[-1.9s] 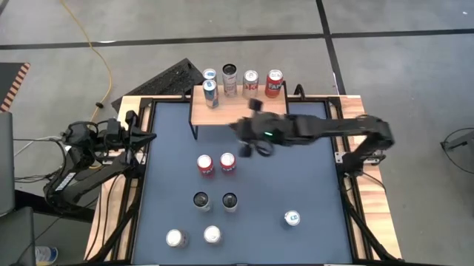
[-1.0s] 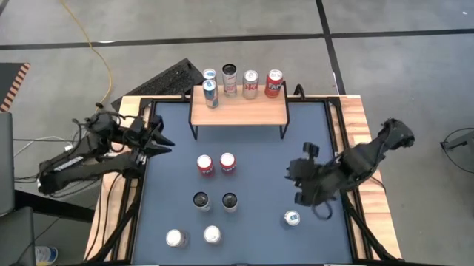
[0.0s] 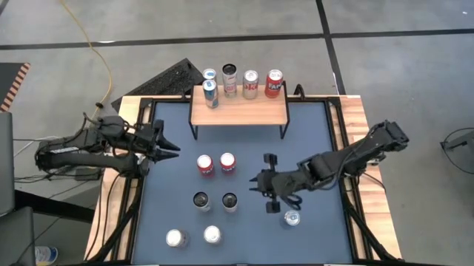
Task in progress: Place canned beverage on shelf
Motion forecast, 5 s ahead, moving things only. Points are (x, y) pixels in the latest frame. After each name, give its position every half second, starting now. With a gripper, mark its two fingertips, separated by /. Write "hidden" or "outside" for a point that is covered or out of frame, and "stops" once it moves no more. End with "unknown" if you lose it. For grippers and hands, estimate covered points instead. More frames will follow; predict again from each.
tall white can with black lid: (202, 202) (202, 202) (201, 201) (200, 199) (203, 201) (207, 208) (207, 209) (207, 209) (209, 209) (206, 204) (204, 193)
robot's left gripper: (181, 151)/(180, 155) (189, 181)/(187, 186) (193, 199)/(189, 207) (191, 198)/(184, 210) (197, 178)/(194, 192) (193, 184)/(190, 198) (196, 190)/(186, 201) (203, 197)/(193, 206) (202, 195)/(192, 203) (199, 185)/(190, 193) (196, 175)/(187, 180)
robot's right gripper: (250, 188)/(250, 182) (252, 200)/(251, 189) (250, 198)/(250, 183) (249, 196)/(251, 181) (249, 196)/(251, 181) (251, 199)/(252, 184) (251, 199)/(252, 184) (252, 199)/(253, 184) (254, 204)/(255, 189) stops

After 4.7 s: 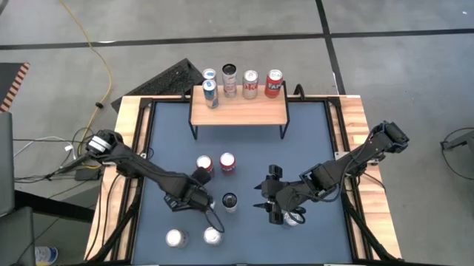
tall white can with black lid: (204, 201) (204, 188) (203, 175) (202, 181) (201, 189) (201, 188) (200, 186) (200, 183) (197, 180) (193, 177) (193, 177)
silver soda can: (176, 238) (176, 238) (176, 238) (175, 239) (171, 245) (168, 248) stops
robot's left gripper: (196, 181)/(187, 189) (199, 172)/(189, 174) (205, 164)/(195, 160) (202, 179)/(193, 171) (204, 189)/(196, 180) (205, 188)/(196, 179) (206, 189)/(196, 179) (207, 190)/(196, 181) (207, 191)/(197, 181) (198, 175)/(200, 186) (168, 150)/(173, 164)
robot's right gripper: (254, 205)/(255, 189) (254, 205)/(255, 190) (254, 205)/(255, 190) (254, 205)/(255, 190) (254, 204)/(255, 189) (254, 204)/(255, 189) (254, 205)/(255, 190) (254, 205)/(255, 190) (254, 205)/(255, 190) (236, 188)/(238, 173) (206, 186)/(208, 171)

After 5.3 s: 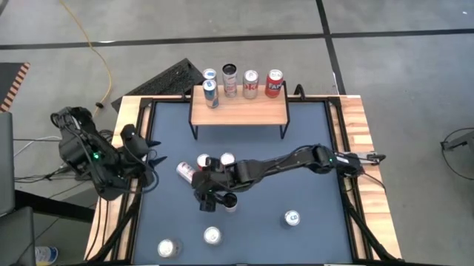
tall white can with black lid: (193, 177) (193, 177) (193, 177) (197, 180) (204, 186) (205, 188) (200, 188) (195, 189) (196, 189) (210, 163) (250, 146)
red Fanta can: (228, 163) (229, 163) (229, 163) (232, 164) (241, 165) (251, 166) stops
robot's left gripper: (162, 144)/(167, 157) (162, 143)/(168, 156) (162, 142)/(168, 155) (162, 141)/(168, 154) (162, 141)/(168, 154) (163, 140)/(168, 154) (163, 140)/(168, 154) (163, 140)/(168, 154) (163, 138)/(168, 152) (163, 137)/(168, 151) (162, 134)/(168, 148)
robot's right gripper: (194, 191)/(197, 177) (198, 187)/(202, 175) (198, 184)/(202, 173) (207, 191)/(210, 181) (218, 197)/(219, 187) (211, 200)/(212, 186) (210, 195)/(211, 185) (201, 194)/(202, 184) (204, 190)/(205, 181) (212, 169)/(214, 158) (253, 157)/(258, 148)

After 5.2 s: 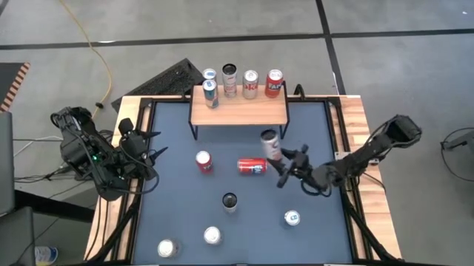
tall white can with black lid: (272, 146) (287, 146) (287, 151) (288, 147) (287, 144) (284, 142) (282, 142) (273, 141) (265, 142) stops
robot's right gripper: (270, 155)/(275, 148) (283, 154)/(291, 149) (283, 156)/(291, 151) (281, 152)/(290, 148) (284, 147)/(293, 144) (281, 146)/(292, 142) (277, 147)/(289, 142) (276, 152)/(287, 146) (274, 159)/(284, 151) (260, 147)/(270, 135) (254, 151)/(260, 138)

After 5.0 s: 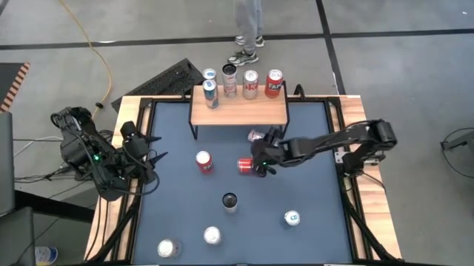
tall white can with black lid: (265, 142) (265, 142) (267, 140) (268, 143) (268, 157) (263, 167) (261, 170) (260, 171) (257, 171) (259, 169) (264, 165)
red Fanta can: (252, 166) (252, 166) (251, 164) (251, 164) (250, 167) (249, 182) (248, 188) stops
robot's right gripper: (254, 151)/(260, 138) (261, 150)/(267, 138) (266, 150)/(271, 139) (268, 153)/(270, 147) (271, 163)/(274, 158) (274, 166)/(277, 163) (255, 176)/(260, 163) (255, 177)/(259, 165) (255, 173)/(257, 165) (254, 168)/(258, 161) (266, 160)/(272, 152)

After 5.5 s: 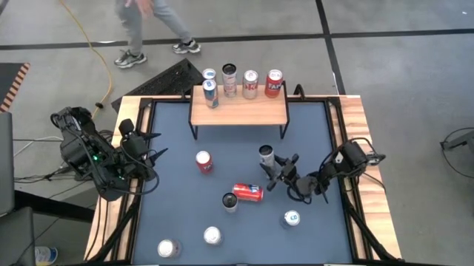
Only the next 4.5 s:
tall white can with black lid: (268, 162) (269, 163) (253, 156) (248, 158) (247, 158) (247, 158) (249, 157) (252, 161) (264, 163) (274, 164)
robot's right gripper: (264, 162)/(270, 155) (264, 165)/(273, 155) (264, 172)/(274, 160) (257, 154)/(269, 142) (239, 156)/(249, 144) (242, 158)/(253, 148) (240, 154)/(250, 145) (246, 157)/(252, 150) (253, 155)/(262, 149) (272, 163)/(280, 157)

